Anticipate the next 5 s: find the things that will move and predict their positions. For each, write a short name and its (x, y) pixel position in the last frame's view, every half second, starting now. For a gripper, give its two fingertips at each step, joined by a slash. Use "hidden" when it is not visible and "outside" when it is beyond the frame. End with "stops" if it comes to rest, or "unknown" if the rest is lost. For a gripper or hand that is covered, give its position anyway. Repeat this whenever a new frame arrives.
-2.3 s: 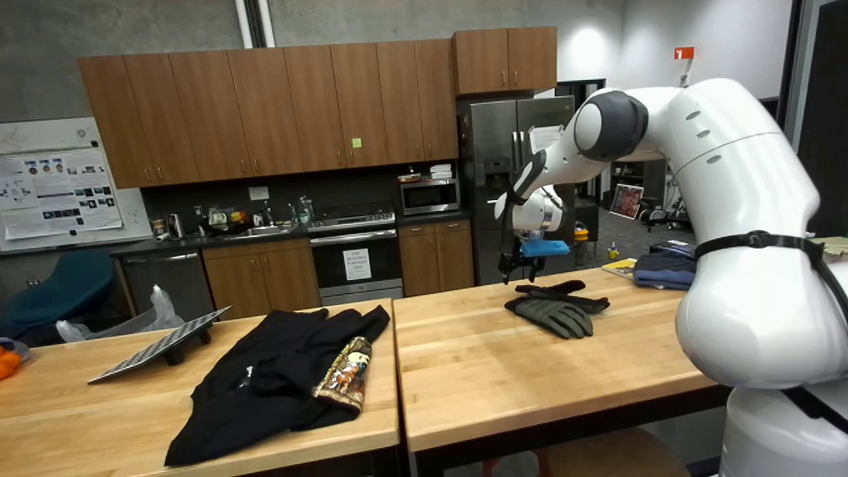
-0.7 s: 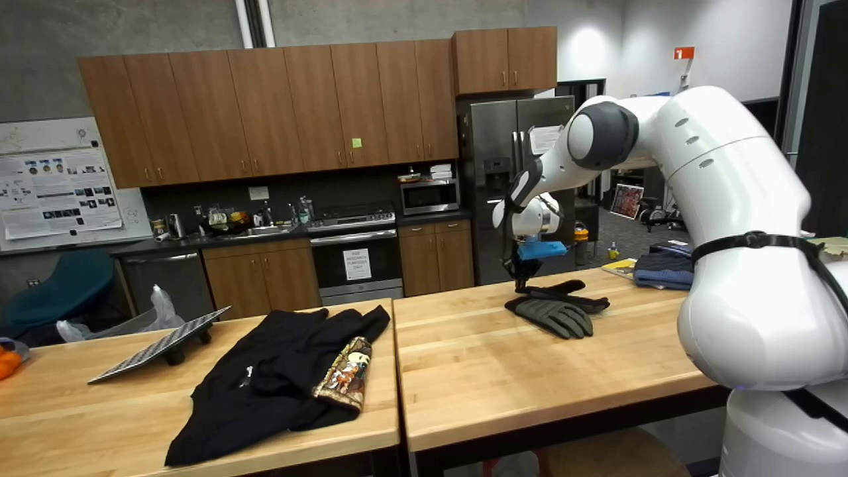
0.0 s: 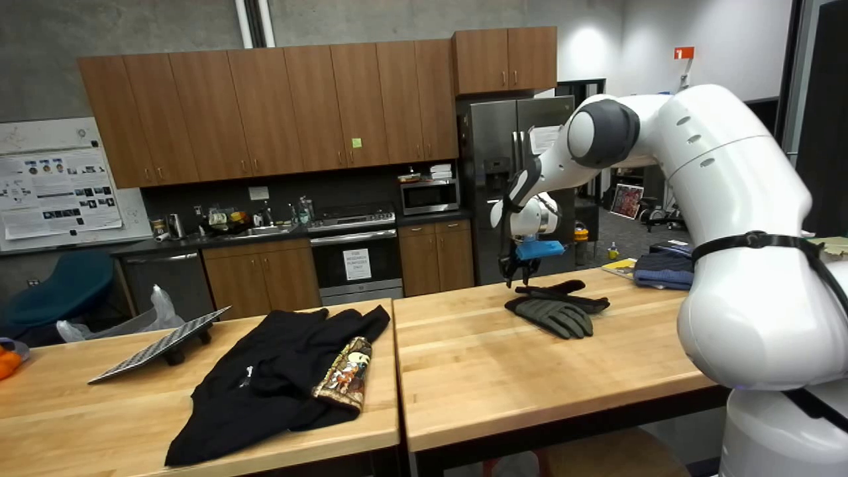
green and black glove: (562, 295) (562, 295) (562, 295) (562, 295) (562, 295) (562, 295) (562, 295) (561, 295) (561, 295) (557, 288) (544, 271)
gripper: (525, 283)/(510, 286) (530, 278)/(508, 284) (540, 279)/(521, 288) (540, 280)/(521, 290) (534, 282)/(516, 292) (528, 281)/(510, 291) (527, 285)/(509, 295) (523, 292)/(514, 296) (520, 292)/(519, 292) (521, 277)/(520, 278) (521, 236)/(520, 236)

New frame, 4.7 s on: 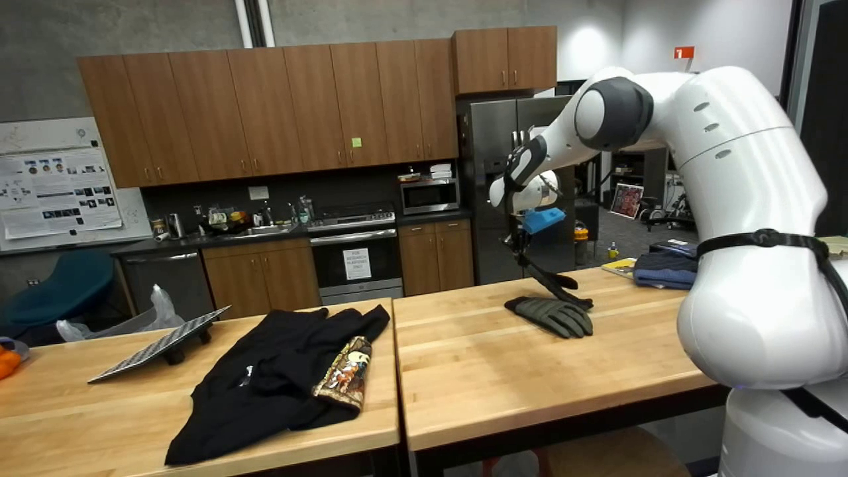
green and black glove: (554, 284) (536, 261) (538, 255) (531, 254) (503, 252) (482, 250) (482, 252) (472, 257) (457, 261) (440, 265) (424, 269)
gripper: (520, 259)/(519, 259) (524, 218)/(523, 218) (528, 213)/(527, 214) (521, 213)/(519, 214) (492, 208)/(491, 208) (474, 207)/(473, 207) (475, 207)/(473, 207) (459, 214)/(457, 214) (421, 216)/(420, 216) (405, 209)/(404, 209) (420, 222)/(418, 222)

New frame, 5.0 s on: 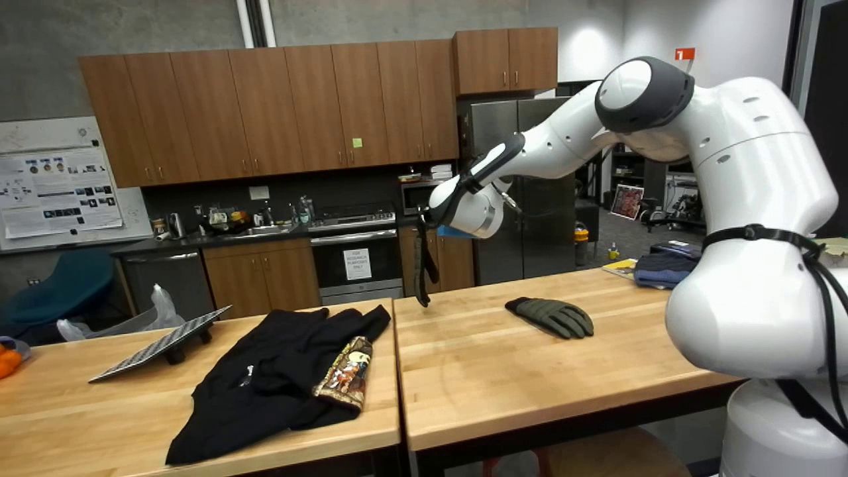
green and black glove: (424, 269) (454, 280) (469, 284) (477, 296) (487, 306) (499, 324) stops
gripper: (420, 222)/(418, 222) (471, 239)/(470, 239) (493, 242)/(492, 242) (496, 266)/(495, 267) (516, 277)/(515, 277) (525, 279)/(520, 282) (526, 277)/(518, 282) (511, 252)/(496, 261) (483, 235)/(467, 246) (454, 236)/(444, 250) (461, 242)/(450, 256)

